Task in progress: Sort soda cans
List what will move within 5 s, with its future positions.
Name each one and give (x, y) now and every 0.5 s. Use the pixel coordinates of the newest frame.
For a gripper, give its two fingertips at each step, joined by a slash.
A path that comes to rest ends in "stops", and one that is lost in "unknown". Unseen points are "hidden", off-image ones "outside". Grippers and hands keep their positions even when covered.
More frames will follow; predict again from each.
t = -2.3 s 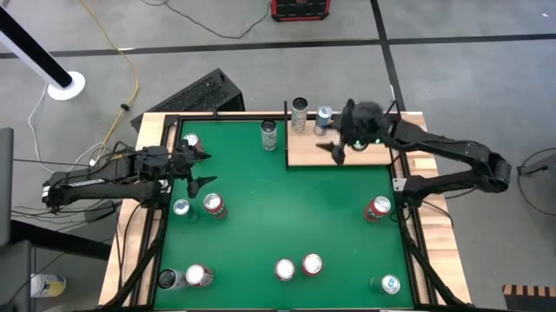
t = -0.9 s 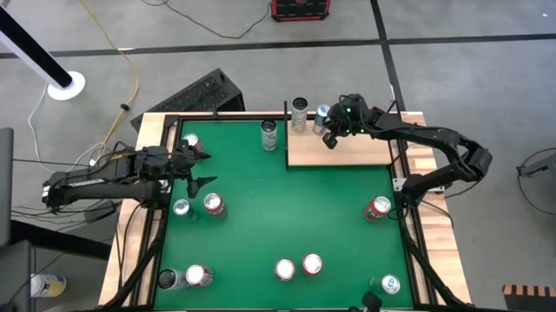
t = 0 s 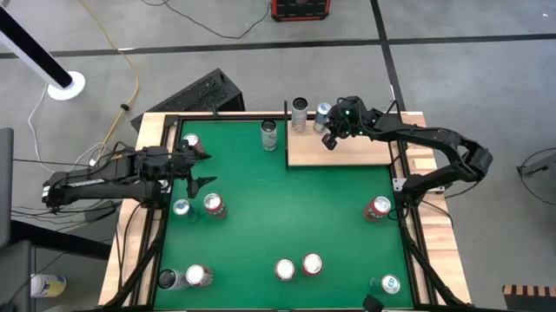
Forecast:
red Tab soda can: (215, 205) (215, 205) (215, 205) (215, 205) (215, 205) (215, 205) (220, 205) (241, 201) (268, 192) (281, 196) (281, 195)
robot's left gripper: (212, 157)/(216, 177) (219, 164)/(218, 185) (218, 179)/(212, 204) (220, 199)/(215, 224) (217, 190)/(216, 213) (217, 192)/(217, 214) (219, 196)/(219, 212) (239, 187)/(237, 204) (274, 180)/(272, 196) (287, 185)/(284, 200) (284, 177)/(280, 199)
robot's right gripper: (323, 126)/(324, 126) (308, 159)/(308, 158) (302, 188)/(302, 187) (302, 193)/(302, 192) (304, 198)/(304, 198) (304, 198)/(304, 198) (304, 197)/(304, 196) (304, 198)/(304, 197) (303, 189)/(303, 189) (304, 192)/(304, 192) (304, 194)/(304, 192)

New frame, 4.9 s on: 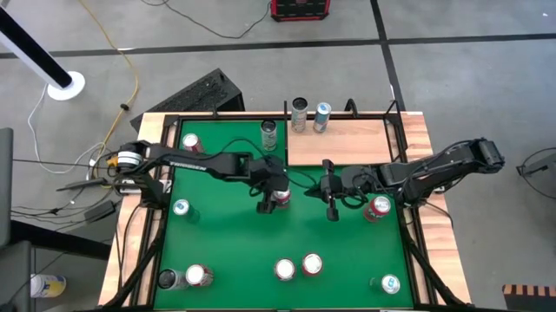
red Tab soda can: (281, 195) (281, 195) (281, 195) (281, 195) (281, 195) (285, 193) (305, 174) (331, 144) (340, 130) (343, 127) (344, 125)
robot's left gripper: (287, 180)/(283, 202) (245, 161)/(242, 186) (203, 150)/(205, 174) (192, 155)/(194, 177) stops
robot's right gripper: (304, 195)/(304, 194) (299, 194)/(299, 186) (282, 202)/(282, 180) (277, 199)/(280, 178) (276, 201)/(279, 180) (277, 199)/(279, 181) (301, 180)/(304, 162) (328, 140)/(333, 125) (335, 127)/(343, 115) stops

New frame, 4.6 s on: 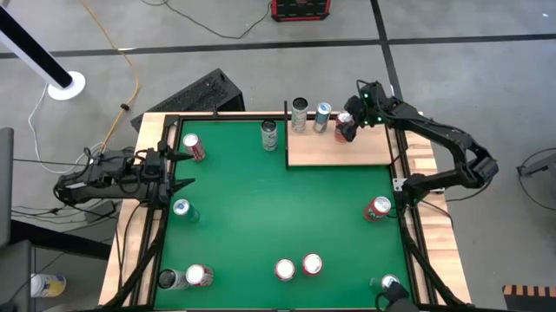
robot's right gripper: (336, 128)/(346, 114) (337, 124)/(347, 111) (340, 122)/(351, 110) (332, 123)/(340, 114) (330, 125)/(330, 125) (331, 121)/(331, 121) (335, 123)/(335, 122) (338, 123)/(338, 123) (342, 124)/(342, 123) (344, 125)/(345, 125) (348, 152)/(348, 152)

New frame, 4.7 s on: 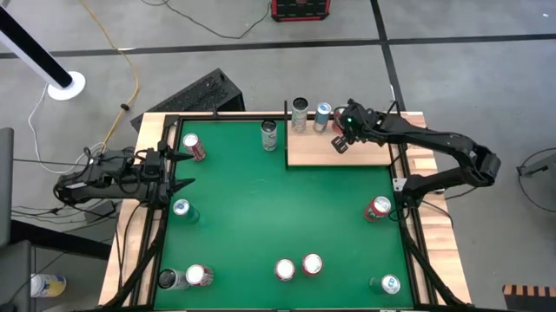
dark red soda can: (284, 270) (284, 270) (284, 270) (284, 270) (284, 270) (284, 270) (284, 270) (284, 270) (284, 269) (298, 244) (330, 186)
robot's right gripper: (343, 131)/(344, 131) (360, 171)/(360, 171) (319, 232)/(319, 231) (289, 268)/(288, 266) (284, 281)/(277, 261) (287, 278)/(279, 252) (288, 279)/(281, 253) (288, 283)/(281, 259) (286, 282)/(280, 259) (292, 261)/(286, 240) (323, 195)/(324, 176)

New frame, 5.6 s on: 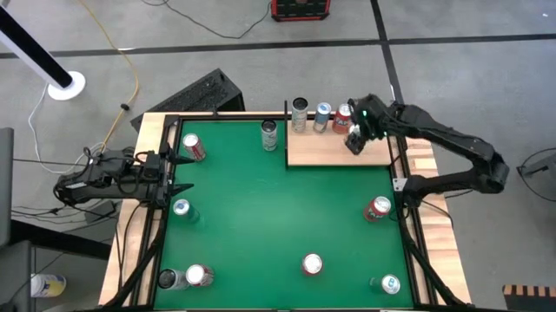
dark red soda can: (354, 135) (357, 133) (360, 133) (361, 133) (362, 135) (363, 136) (365, 135) (368, 131) (367, 128) stops
robot's right gripper: (349, 138)/(360, 126) (352, 135)/(363, 124) (355, 135)/(368, 124) (355, 135)/(368, 124) (356, 136)/(370, 124) (359, 131)/(373, 119) (351, 135)/(363, 123) (361, 142)/(362, 142) (366, 139)/(366, 139) (372, 133)/(372, 133) (368, 131)/(368, 131)

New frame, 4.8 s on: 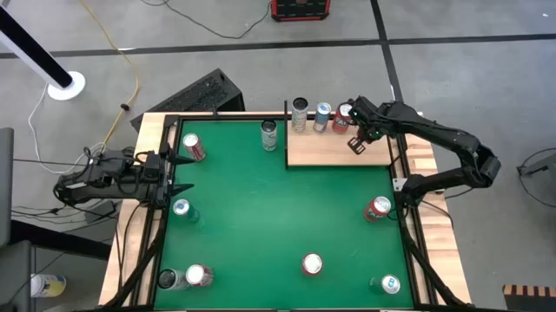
tall silver can with black top: (173, 279) (173, 279) (173, 279) (173, 279) (173, 279) (173, 279) (173, 279) (173, 279) (173, 279) (172, 275) (170, 267)
robot's left gripper: (194, 162)/(193, 185) (194, 162)/(193, 185) (195, 162)/(193, 185) (195, 162)/(193, 185) (194, 162)/(193, 184) (192, 170)/(183, 194) (202, 204)/(187, 227) (183, 267)/(167, 296) (176, 266)/(164, 294) (176, 264)/(166, 290) (176, 270)/(167, 289)
robot's right gripper: (365, 135)/(365, 135) (373, 127)/(373, 127) (372, 126)/(372, 126) (363, 130)/(363, 130) (331, 153)/(331, 153) (298, 193)/(298, 193) (286, 204)/(286, 203) stops

